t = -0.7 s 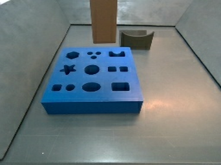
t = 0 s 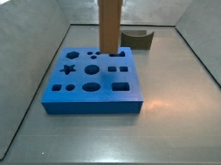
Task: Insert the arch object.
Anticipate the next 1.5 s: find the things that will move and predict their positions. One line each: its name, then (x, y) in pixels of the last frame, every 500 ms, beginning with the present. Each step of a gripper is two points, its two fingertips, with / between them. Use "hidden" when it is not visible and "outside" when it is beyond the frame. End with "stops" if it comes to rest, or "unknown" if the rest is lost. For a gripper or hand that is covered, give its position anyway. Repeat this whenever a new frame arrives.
brown arch peg: (110, 22) (116, 30) stops
robot gripper: (99, 5)/(122, 6) (105, 19)/(128, 20) (106, 21)/(128, 21) (107, 22)/(128, 23)

